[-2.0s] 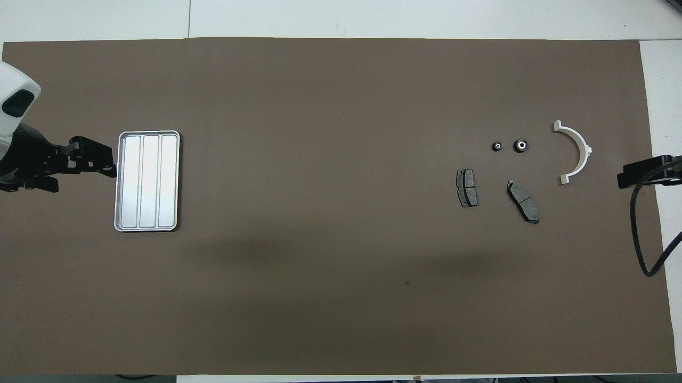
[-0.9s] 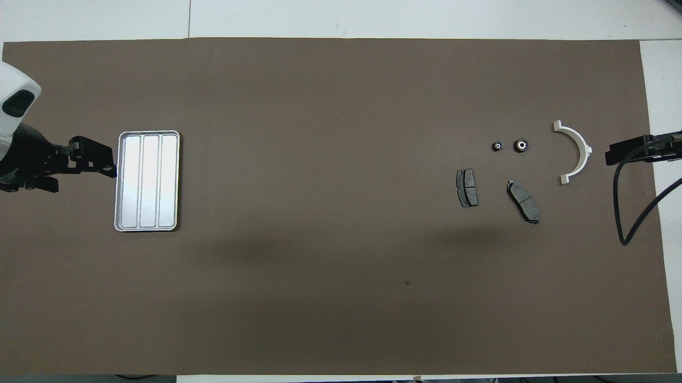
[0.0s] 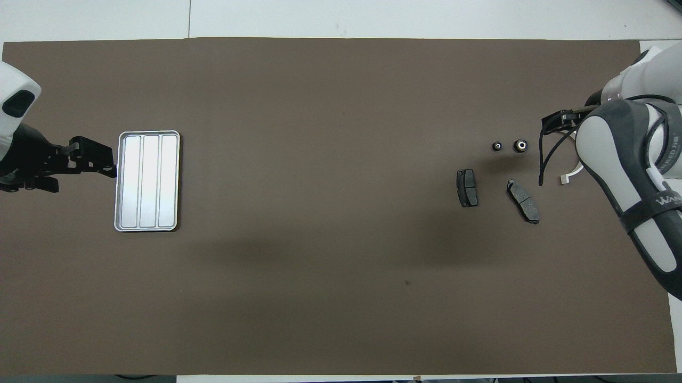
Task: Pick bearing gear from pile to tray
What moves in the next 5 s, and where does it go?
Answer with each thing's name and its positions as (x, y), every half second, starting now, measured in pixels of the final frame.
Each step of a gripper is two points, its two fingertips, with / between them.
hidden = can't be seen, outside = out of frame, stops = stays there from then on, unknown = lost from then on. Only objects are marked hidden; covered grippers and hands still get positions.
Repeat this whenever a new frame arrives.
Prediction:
robot's right gripper: (587, 125)/(545, 130) (568, 128)/(529, 132) (554, 129)/(517, 134) (550, 130)/(514, 135) (539, 131)/(503, 137) (539, 137)/(504, 142) stops

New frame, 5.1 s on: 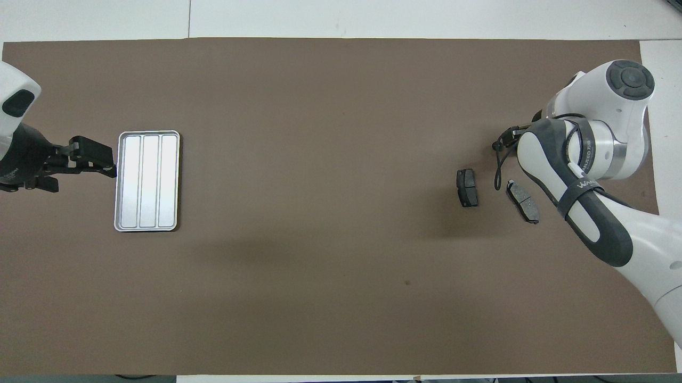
robot's left gripper: (110, 170)/(55, 184) (110, 170)/(55, 184) (110, 170)/(55, 184) (110, 170)/(55, 184) (110, 170)/(55, 184) (110, 170)/(55, 184) (110, 170)/(55, 184) (110, 170)/(55, 185) (112, 172)/(56, 186) (119, 172)/(65, 186) (195, 180)/(145, 194)
robot's right gripper: (537, 139)/(507, 143) (531, 144)/(509, 148) (528, 142)/(514, 144) (529, 114)/(513, 115) (392, 160)/(374, 158) (351, 183)/(335, 181) (346, 193)/(331, 192) (347, 199)/(333, 197) (349, 201)/(332, 199) (374, 185)/(337, 180) (479, 126)/(438, 126)

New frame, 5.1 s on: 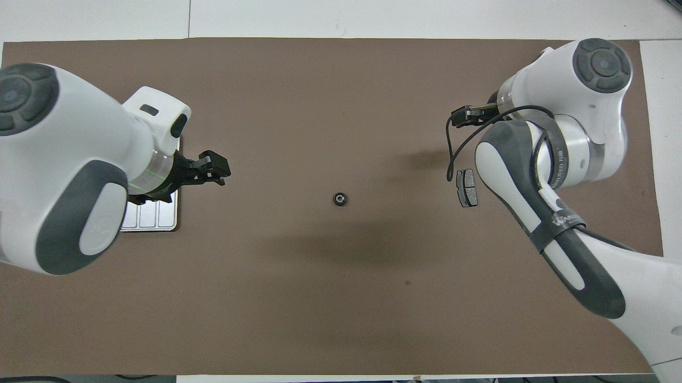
larger black bearing gear: (340, 199) (340, 199) hidden hidden hidden hidden hidden hidden hidden (264, 173) (199, 173)
robot's left gripper: (219, 178)/(170, 194) (297, 178)/(257, 197) (345, 192)/(311, 209) (349, 190)/(317, 208) (356, 189)/(325, 207) (351, 191)/(327, 205) (348, 189)/(327, 202) (345, 190)/(334, 197) (333, 185)/(321, 192) (269, 167)/(256, 172) (178, 168)/(164, 171)
robot's right gripper: (501, 121)/(460, 123) (525, 121)/(486, 127) (514, 126)/(481, 132) (520, 138)/(488, 145) (518, 142)/(486, 149) (517, 141)/(485, 147) (516, 143)/(484, 146) (512, 143)/(483, 146) (502, 142)/(492, 143) (510, 125)/(500, 126) (426, 146)/(414, 143)

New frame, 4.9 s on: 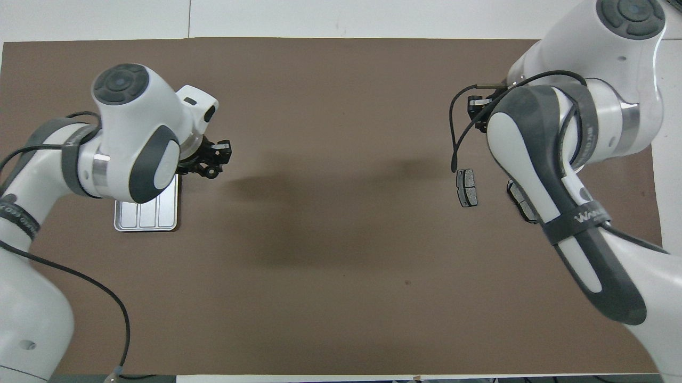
larger black bearing gear: (212, 171) (159, 185) (147, 196) (147, 199) (152, 205) (153, 207) (153, 207) hidden hidden (153, 207) (153, 207)
robot's left gripper: (186, 167)/(171, 170) (170, 179)/(156, 180) (150, 190)/(136, 191) (156, 199)/(142, 201) (158, 200)/(145, 201) (160, 201)/(144, 203) (158, 184)/(119, 189) (207, 174)/(169, 186) (276, 185)/(239, 202) (337, 190)/(303, 209) (341, 189)/(310, 209)
robot's right gripper: (445, 138)/(433, 136) (353, 188)/(342, 184) (332, 208)/(322, 204) (332, 209)/(323, 205) (336, 207)/(326, 203) (342, 208)/(328, 202) (368, 189)/(333, 173) (474, 130)/(430, 127) (592, 133)/(538, 137) (638, 164)/(580, 166) (658, 167)/(598, 167)

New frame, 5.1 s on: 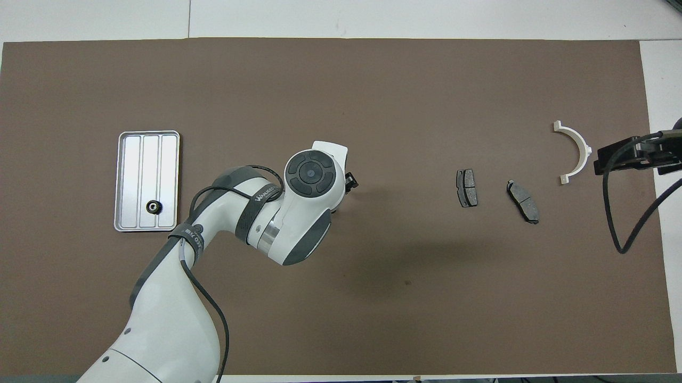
smaller black bearing gear: hidden hidden hidden hidden hidden hidden (192, 172) (170, 169) (153, 163) (143, 158) (141, 163)
robot's left gripper: (342, 189)/(310, 208) (343, 195)/(318, 212) (342, 200)/(320, 214) (340, 202)/(322, 213) (335, 205)/(327, 210) (311, 195)/(303, 200) (229, 170)/(219, 174) (173, 162)/(164, 165) (153, 153)/(144, 155) (155, 152)/(146, 154) (152, 161)/(142, 163)

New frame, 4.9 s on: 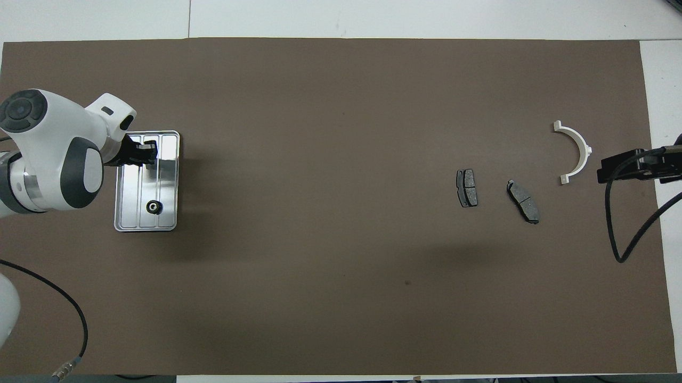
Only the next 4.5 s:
robot's left gripper: (149, 158)/(140, 160) (152, 162)/(143, 164) (158, 156)/(121, 163) (125, 158)/(80, 167) (90, 199)/(35, 211) (96, 194)/(42, 205) (119, 179)/(68, 189) (113, 175)/(61, 185) (113, 171)/(61, 180) (96, 166)/(41, 176)

